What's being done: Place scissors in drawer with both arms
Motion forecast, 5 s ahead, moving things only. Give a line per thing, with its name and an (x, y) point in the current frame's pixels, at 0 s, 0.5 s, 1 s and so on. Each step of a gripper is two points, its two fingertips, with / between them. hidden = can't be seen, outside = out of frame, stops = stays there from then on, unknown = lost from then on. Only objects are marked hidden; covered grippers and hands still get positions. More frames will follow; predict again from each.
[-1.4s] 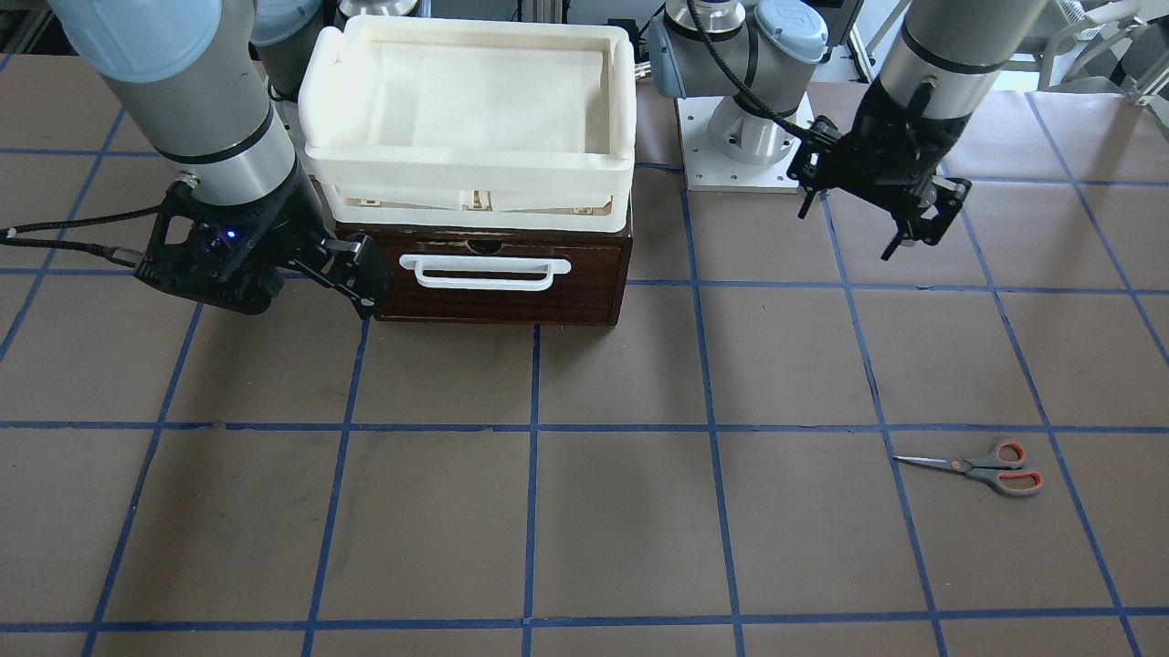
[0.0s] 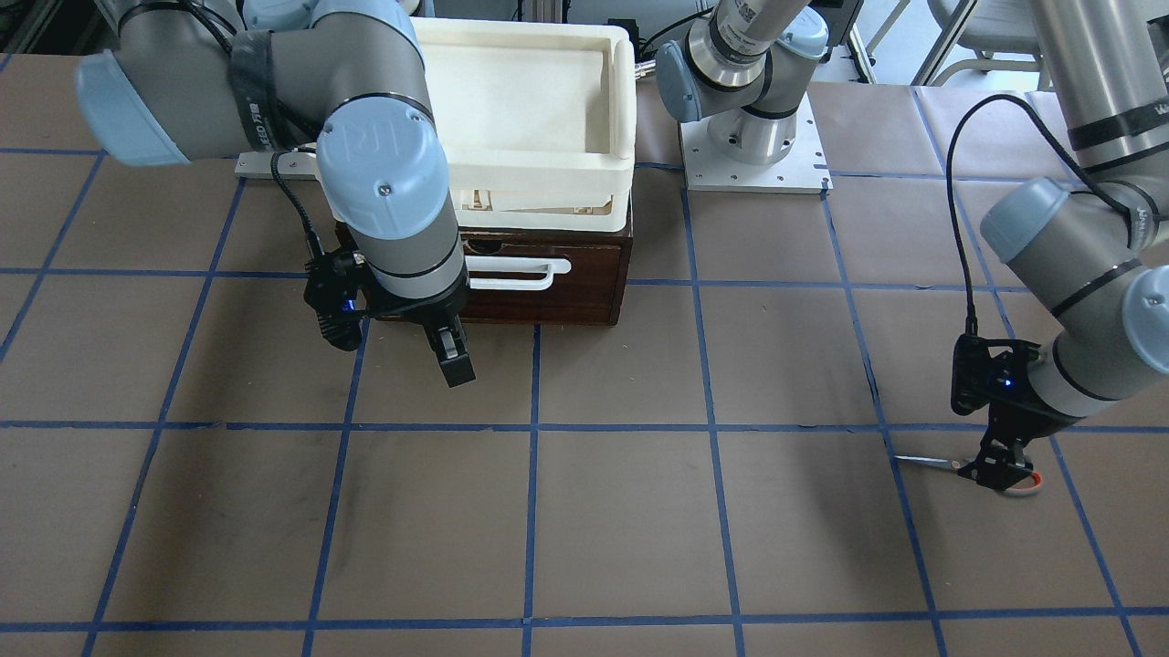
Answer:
wooden drawer with white handle: (493, 266) (493, 266) (493, 266) (493, 266) (493, 266) (493, 266) (493, 266) (492, 271) (489, 279) (486, 287) (484, 293)
robot's left gripper: (975, 485)/(978, 424) (983, 496)/(980, 435) (981, 496)/(974, 435) (980, 491)/(969, 431) (976, 489)/(965, 432) (972, 487)/(963, 439) (973, 481)/(968, 456) (981, 484)/(975, 460) (989, 488)/(983, 463) (987, 486)/(982, 460) (962, 484)/(958, 457)
robot's right gripper: (467, 360)/(451, 290) (479, 362)/(475, 292) (482, 348)/(481, 279) (480, 338)/(481, 268) (484, 340)/(486, 272) (486, 341)/(487, 273) (486, 342)/(487, 275) (490, 354)/(489, 287) (494, 370)/(489, 303) (496, 385)/(488, 317) (499, 401)/(487, 332)

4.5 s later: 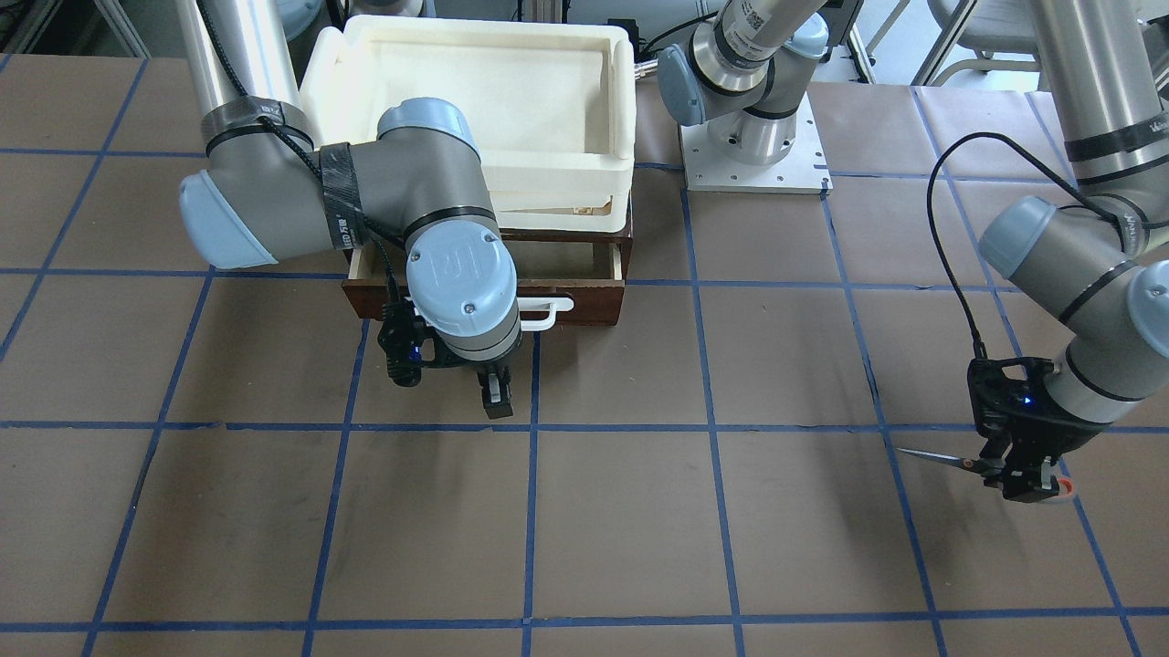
scissors with orange and grey handles: (1001, 469) (972, 466) (943, 463) (922, 454) (910, 438) (891, 420) (863, 398) (813, 370) (809, 368) (800, 362) (788, 355)
wooden drawer with white handle: (486, 287) (484, 293) (483, 300) (482, 306) (481, 311) (479, 317) (477, 323) stops
robot's left gripper: (988, 486)/(982, 460) (964, 484)/(959, 457) (922, 484)/(919, 457) (903, 470)/(900, 443) (886, 449)/(883, 422) (871, 433)/(867, 405) (836, 409)/(833, 381) (795, 387)/(792, 359) (790, 384)/(786, 356) (789, 383)/(786, 355) (779, 374)/(775, 346)
robot's right gripper: (496, 385)/(488, 317) (499, 400)/(487, 332) (498, 411)/(483, 342) (497, 429)/(481, 359) (500, 445)/(483, 375) (502, 462)/(485, 391) (488, 472)/(472, 400) (488, 477)/(471, 405) (489, 482)/(473, 410) (486, 473)/(469, 399) (477, 444)/(445, 371)

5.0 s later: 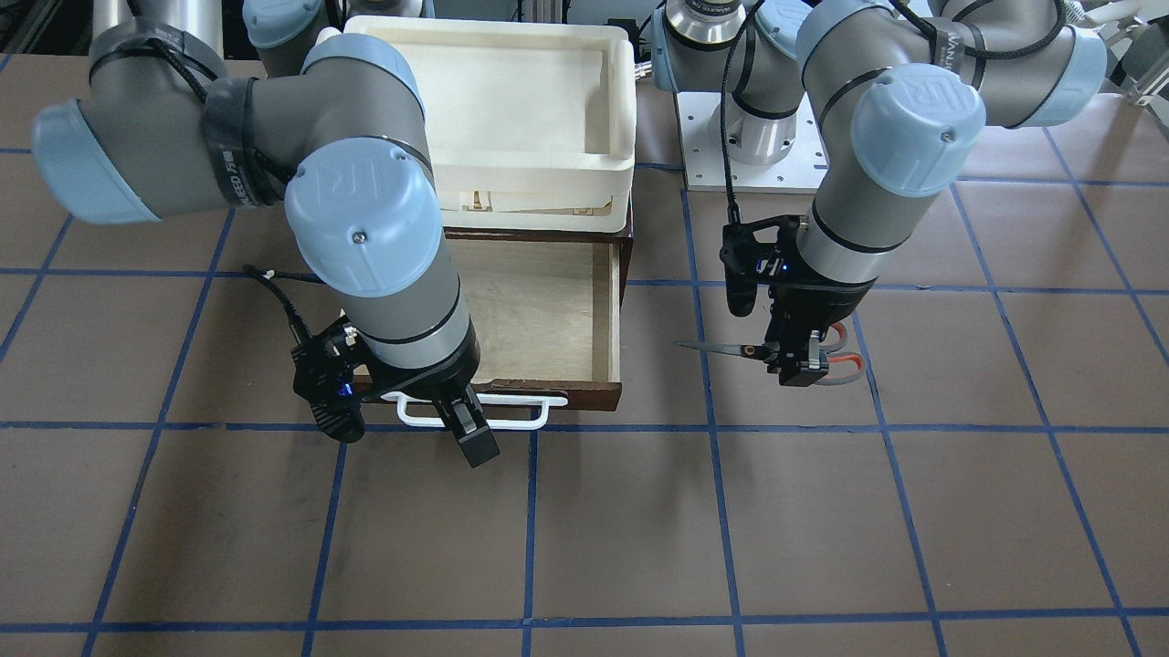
scissors with orange and grey handles: (787, 354) (712, 321) (630, 300) (569, 299) (534, 301) (530, 302) (526, 306) (521, 309) stops
robot's left gripper: (774, 372)/(770, 344) (702, 341)/(698, 313) (619, 318)/(615, 291) (552, 317)/(551, 290) (521, 318)/(523, 292) (519, 323)/(520, 297) (508, 326)/(511, 300) stops
robot's right gripper: (474, 441)/(439, 369) (386, 407)/(315, 355) (292, 358)/(200, 324) (260, 322)/(163, 293) (267, 308)/(165, 288) (265, 302)/(160, 286) (265, 292)/(161, 277) (262, 293)/(158, 277) (257, 293)/(153, 278) (264, 289)/(162, 275) (271, 287)/(170, 273)

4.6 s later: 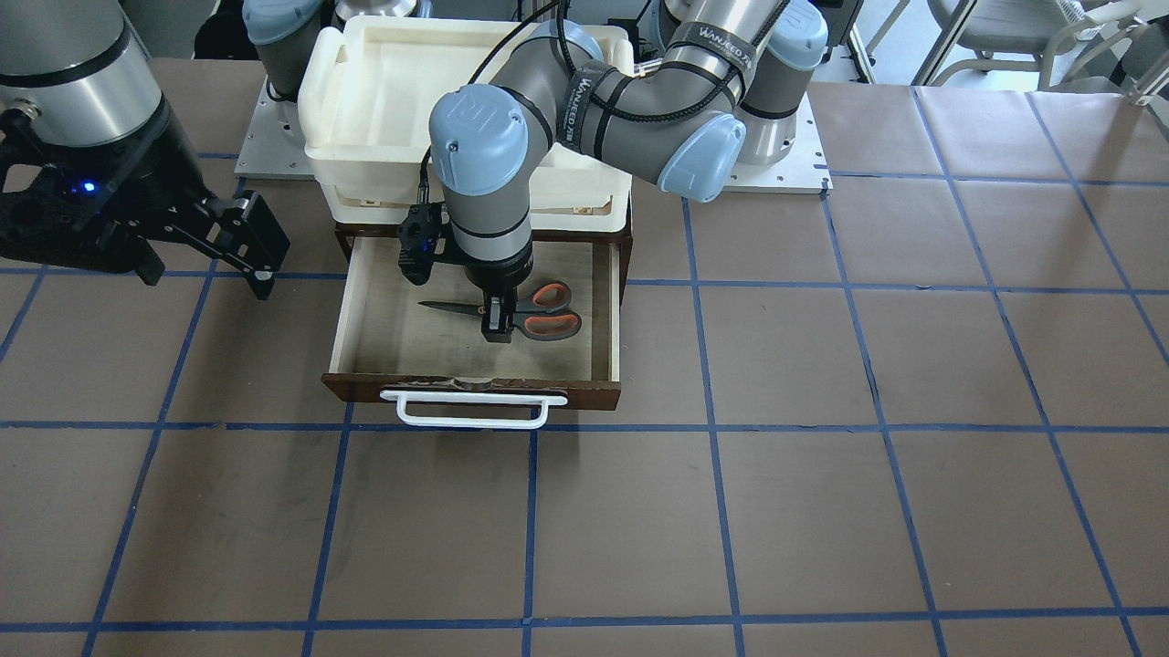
robot's left gripper: (504, 328)/(507, 303) (502, 329)/(506, 304) (494, 332)/(499, 299) (483, 335)/(489, 292) (492, 321)/(495, 277) (607, 321)/(593, 271) (759, 299)/(711, 253) (824, 234)/(733, 201) (830, 179)/(742, 172) (855, 187)/(771, 189) (843, 204)/(759, 206)
robot's right gripper: (265, 289)/(163, 274) (276, 286)/(176, 273) (287, 284)/(188, 273) (286, 284)/(186, 272) (287, 279)/(188, 267) (303, 266)/(206, 256) stops

